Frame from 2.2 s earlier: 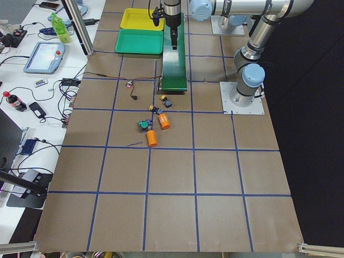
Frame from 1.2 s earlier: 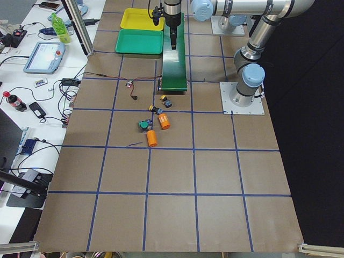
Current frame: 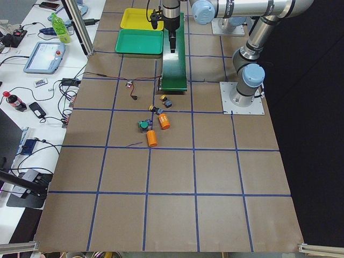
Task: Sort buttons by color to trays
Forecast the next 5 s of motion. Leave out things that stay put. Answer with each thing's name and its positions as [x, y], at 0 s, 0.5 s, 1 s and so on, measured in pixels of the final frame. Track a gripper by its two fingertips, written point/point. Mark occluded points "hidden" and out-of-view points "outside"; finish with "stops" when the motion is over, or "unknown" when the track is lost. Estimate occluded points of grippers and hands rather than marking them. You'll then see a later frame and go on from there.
robot's left gripper: [173, 53]/[172, 42] [168, 72]/[164, 60] [168, 99]/[163, 86] [165, 116]/[160, 104] [166, 121]/[161, 109] [168, 124]/[163, 113] stops

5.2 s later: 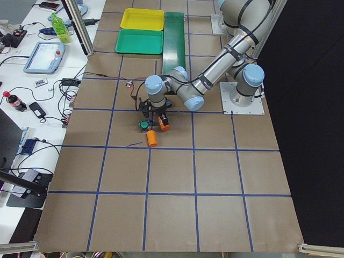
orange cylinder: [164, 123] [165, 123] [165, 123] [166, 123] [166, 123] [165, 124] [164, 122] [161, 111] [165, 100] [168, 89] [171, 79]
robot's left gripper: [166, 124]/[160, 113] [165, 124]/[160, 112] [165, 126]/[160, 114] [166, 126]/[161, 115] [167, 128]/[162, 116] [168, 128]/[163, 117] [168, 128]/[163, 117] [164, 114]/[160, 104] [166, 87]/[165, 77] [172, 82]/[173, 71] [173, 81]/[173, 70]

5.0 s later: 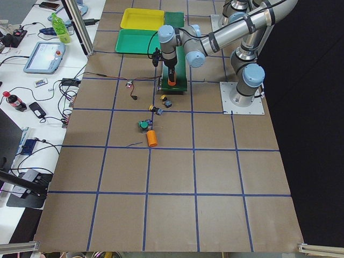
orange cylinder: [171, 79] [172, 76] [172, 74] [172, 72] [172, 70] [172, 68] [172, 66] [172, 64] [172, 61] [172, 59] [172, 58]
robot's left gripper: [173, 82]/[173, 70] [169, 77]/[169, 65] [159, 95]/[159, 82] [161, 128]/[160, 113] [158, 139]/[156, 125] [157, 143]/[154, 129] [156, 143]/[153, 129] stops

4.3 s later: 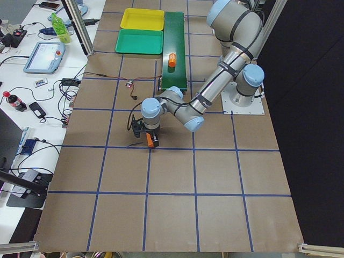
orange cylinder: [172, 60] [172, 58] [172, 57] [172, 55] [172, 54] [172, 52] hidden hidden hidden hidden [172, 43]
orange cylinder: [151, 140] [151, 140] [151, 140] [152, 136] [153, 130] [154, 125] [162, 102] [172, 76] [173, 75] [174, 74] [175, 74]
robot's left gripper: [155, 144]/[152, 130] [155, 144]/[152, 130] [155, 144]/[151, 130] [155, 144]/[151, 130] [154, 144]/[151, 132] [158, 129]/[155, 116] [162, 92]/[161, 80] [173, 80]/[173, 69] [177, 81]/[176, 69] [173, 78]/[173, 67] [159, 80]/[158, 68]

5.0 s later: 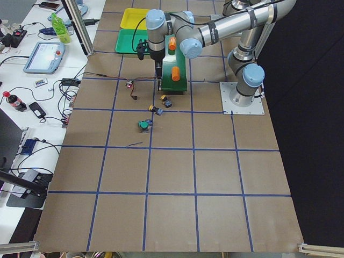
orange cylinder: [172, 44] [172, 42] [172, 41] [173, 39] [173, 38] [173, 37] hidden hidden hidden hidden [173, 30]
orange cylinder: [175, 74] [175, 72] [176, 70] [176, 68] [175, 67] [175, 65] [175, 63] [175, 62] [175, 60] [174, 58] [173, 56]
green push button: [144, 126] [144, 126] [144, 126] [144, 126] [144, 126] [144, 126] [153, 105] [162, 85] [168, 76] [170, 76] [172, 76]
robot's left gripper: [159, 79]/[159, 67] [149, 110]/[150, 97] [144, 127]/[146, 114] [146, 134]/[148, 120] [147, 131]/[148, 125] [146, 128]/[147, 122] [153, 106]/[153, 100] [165, 82]/[165, 78] [173, 78]/[173, 74] [173, 79]/[173, 70] [161, 78]/[161, 67]

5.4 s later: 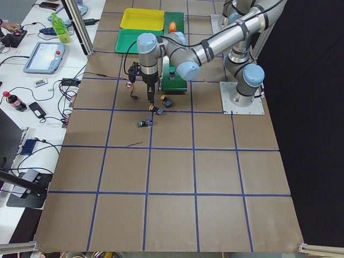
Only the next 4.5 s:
orange cylinder: [173, 28] [173, 26] [173, 25] [173, 24] [173, 23] [173, 22] [173, 20] [173, 19] stops
orange cylinder: hidden [174, 53] [174, 52] [174, 51] hidden hidden hidden hidden hidden [173, 40]
green push button: [172, 73] hidden hidden [173, 67] hidden hidden hidden hidden hidden [172, 59]
green push button with blue base: [145, 123] [145, 123] [145, 123] [145, 124] [149, 108] [154, 95] [163, 87] [172, 79] [171, 77] [171, 75]
robot's left gripper: [152, 102]/[153, 90] [149, 123]/[151, 110] [150, 128]/[151, 115] [150, 127]/[150, 122] [152, 112]/[153, 107] [163, 85]/[163, 81] [175, 80]/[175, 75] [174, 80]/[174, 73] [168, 80]/[169, 68] [161, 93]/[164, 80]

